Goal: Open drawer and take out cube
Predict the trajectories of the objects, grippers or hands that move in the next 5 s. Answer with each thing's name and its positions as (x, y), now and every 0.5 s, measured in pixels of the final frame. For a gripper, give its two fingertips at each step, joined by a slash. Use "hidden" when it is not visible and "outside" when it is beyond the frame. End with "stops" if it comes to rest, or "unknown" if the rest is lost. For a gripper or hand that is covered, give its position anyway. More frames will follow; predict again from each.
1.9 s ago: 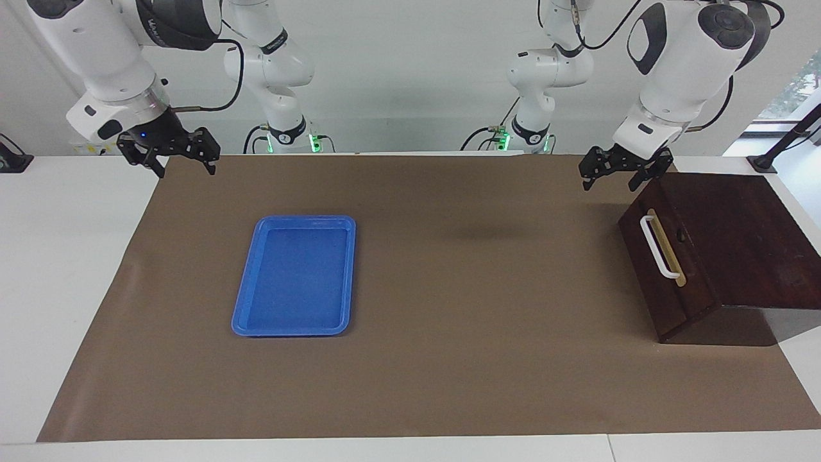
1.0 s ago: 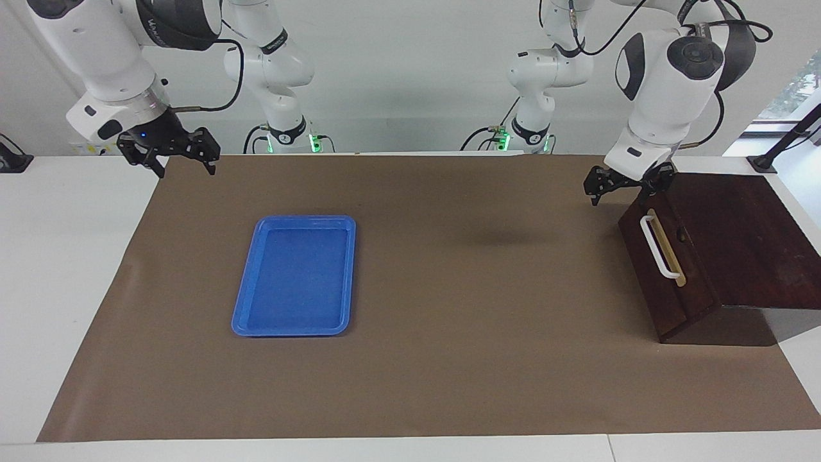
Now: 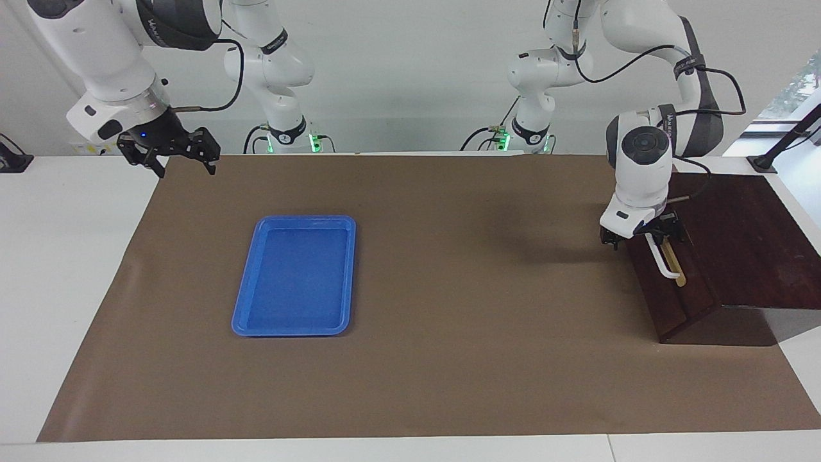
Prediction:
yellow cube: hidden hidden hidden (671, 234) (642, 234) (630, 235) stops
wooden drawer with white handle: (709, 252) (709, 252) (709, 252) (696, 252) (665, 253) (654, 253) stops
robot's left gripper: (618, 247)/(659, 241) (615, 249)/(656, 243) (615, 250)/(655, 245) (601, 252)/(642, 248) (564, 251)/(603, 251) (556, 250)/(596, 250) (552, 235)/(594, 233) (602, 237)/(624, 214) (658, 238)/(653, 206) (659, 237)/(644, 207) (648, 239)/(631, 210)

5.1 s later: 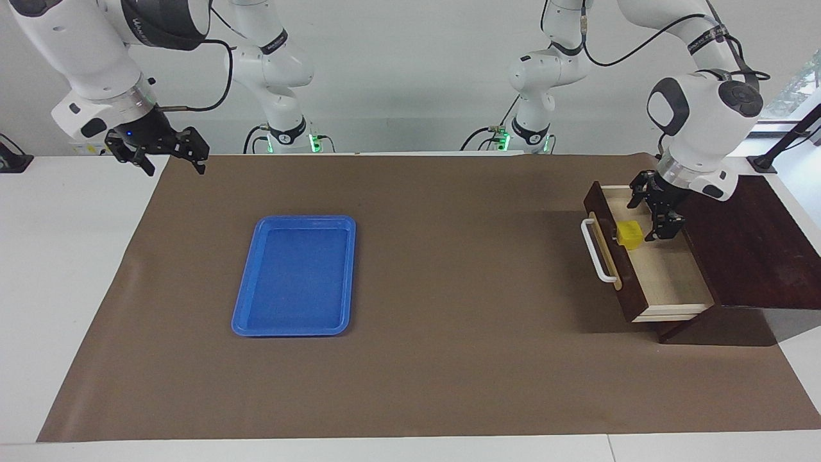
yellow cube: (630, 235) (630, 235) (629, 232) (621, 223) (577, 215) (511, 213) (477, 223) (472, 227) stops
robot's left gripper: (648, 240)/(630, 210) (639, 243)/(623, 216) (636, 240)/(626, 223) (653, 235)/(641, 217) (573, 222)/(564, 203) (507, 225)/(500, 206) (484, 234)/(477, 216) stops
robot's right gripper: (153, 171)/(200, 169) (156, 170)/(203, 169) (176, 169)/(219, 172) (222, 169)/(251, 183) (296, 190)/(312, 214) (376, 207)/(385, 237) (429, 224)/(435, 256) (456, 223)/(462, 254) (467, 217)/(474, 248) (467, 219)/(475, 247) (470, 228)/(475, 246)

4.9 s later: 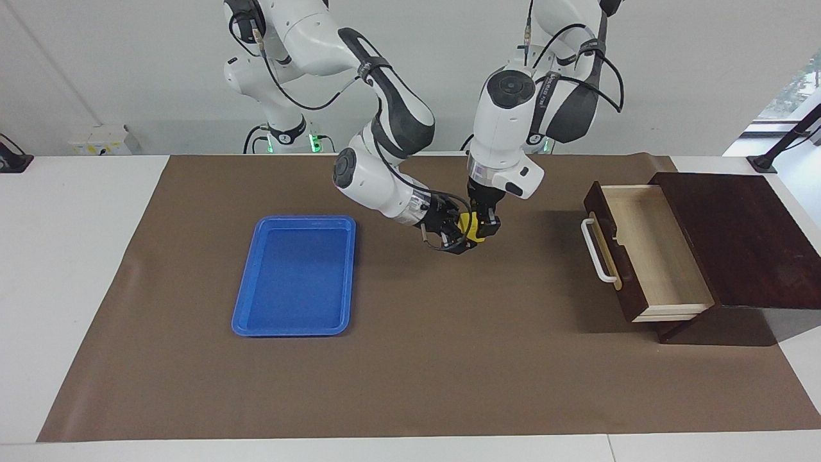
yellow cube: (471, 227) (471, 227) (470, 228) (431, 247) (365, 267) (317, 281) (316, 286) stops
wooden drawer with white handle: (654, 253) (654, 253) (654, 253) (654, 253) (654, 253) (654, 253) (656, 252) (682, 252) (703, 252) stops
robot's left gripper: (482, 236)/(475, 218) (481, 237)/(475, 219) (484, 240)/(475, 215) (507, 250)/(494, 218) (544, 259)/(531, 227) (584, 260)/(573, 228) (608, 258)/(599, 226) (639, 257)/(630, 225) (664, 257)/(656, 225) stops
robot's right gripper: (470, 228)/(475, 246) (469, 229)/(474, 247) (468, 229)/(472, 248) (449, 240)/(452, 260) (355, 270)/(354, 292) (324, 279)/(321, 300) (320, 286)/(318, 305) (322, 285)/(321, 304) (327, 284)/(325, 303) (328, 278)/(326, 305) (332, 266)/(330, 297)

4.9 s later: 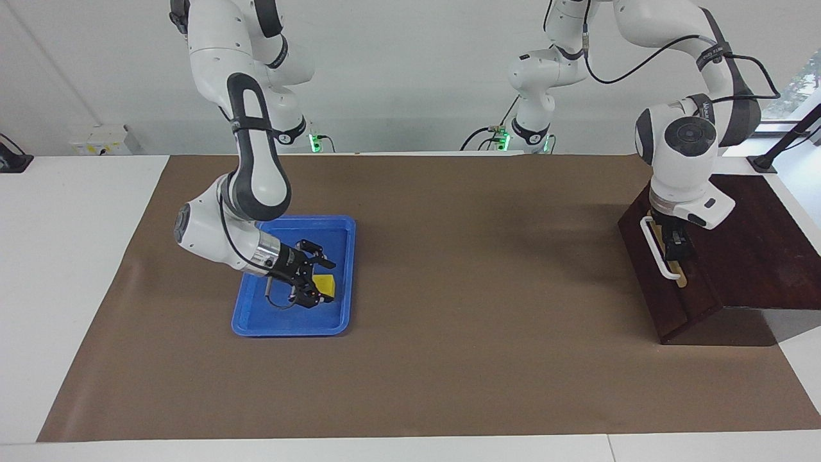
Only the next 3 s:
robot's left gripper: (671, 257)/(662, 224) (653, 260)/(644, 227) (612, 221)/(618, 193) (587, 184)/(617, 166) (623, 170)/(660, 159) (601, 169)/(641, 162) (593, 174)/(634, 168)
robot's right gripper: (334, 270)/(332, 300) (305, 233)/(308, 266) (245, 204)/(272, 222) (185, 174)/(232, 176) (173, 149)/(219, 148) (163, 160)/(211, 160) (164, 160)/(212, 160)

